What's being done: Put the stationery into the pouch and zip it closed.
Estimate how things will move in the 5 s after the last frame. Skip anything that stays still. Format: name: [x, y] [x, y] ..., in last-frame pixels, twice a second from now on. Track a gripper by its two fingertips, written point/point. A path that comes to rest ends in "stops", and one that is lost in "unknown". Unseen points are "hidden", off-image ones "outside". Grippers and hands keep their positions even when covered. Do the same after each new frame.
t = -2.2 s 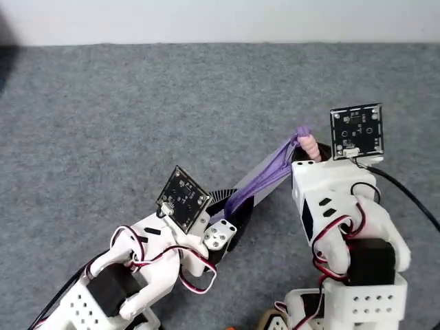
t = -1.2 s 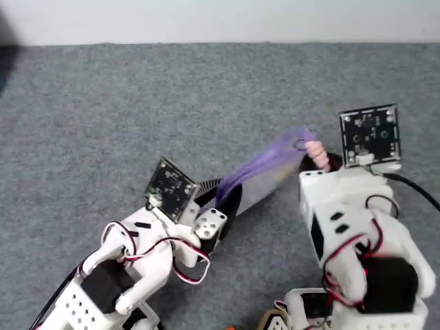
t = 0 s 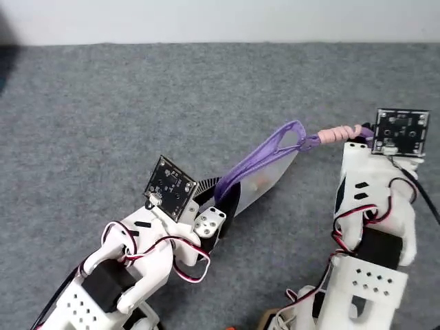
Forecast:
translucent purple zipper pouch: [256, 173] [251, 170] [250, 168] [250, 168] [250, 169] [250, 169] [247, 168] [244, 167] [248, 168] [251, 169] [252, 169]
orange-handled tool: [256, 187] [254, 183] [252, 181] [252, 181] [252, 181] hidden hidden hidden hidden hidden [247, 190]
right gripper: [363, 125]/[370, 124] [372, 153]/[379, 152] [298, 177]/[308, 175] [265, 175]/[283, 171] [254, 187]/[287, 174] [240, 179]/[279, 163] [251, 166]/[278, 156] [261, 154]/[278, 150] [298, 132]/[312, 129] [335, 110]/[345, 109] [367, 103]/[375, 102]

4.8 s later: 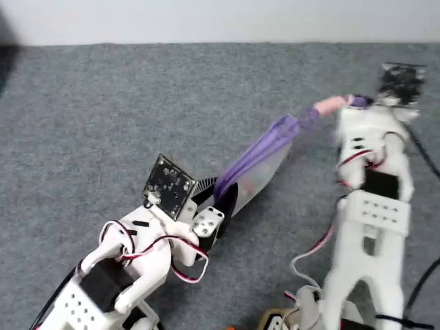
translucent purple zipper pouch: [253, 170] [251, 168] [250, 167] [247, 166] [245, 166] [245, 166] [217, 150] [184, 162] [171, 171] stops
orange-handled tool: [249, 189] [245, 192] [243, 193] [240, 194] [239, 194] [239, 194] [220, 175] [186, 165] [170, 162] stops
green and white glue stick: hidden hidden hidden hidden hidden hidden [242, 162] [217, 162] [204, 163] stops
yellow pen: hidden hidden hidden hidden hidden hidden [217, 177] [191, 174] [178, 173] stops
white and cream pen: hidden hidden hidden hidden hidden hidden [214, 182] [192, 183] [181, 184] stops
left gripper: [232, 177]/[238, 182] [230, 177]/[236, 182] [230, 177]/[235, 182] [228, 177]/[234, 181] [228, 177]/[234, 181] [228, 177]/[234, 181] [175, 152]/[202, 158] [134, 156]/[165, 158] [115, 169]/[131, 169] [124, 186]/[128, 186] [134, 205]/[139, 205]
right gripper: [357, 97]/[366, 96] [380, 111]/[388, 111] [352, 134]/[362, 133] [283, 146]/[299, 140] [283, 137]/[291, 133] [311, 135]/[319, 133] [317, 151]/[324, 149] [319, 168]/[326, 166] [315, 185]/[321, 183] [309, 204]/[314, 203] [301, 223]/[307, 222]

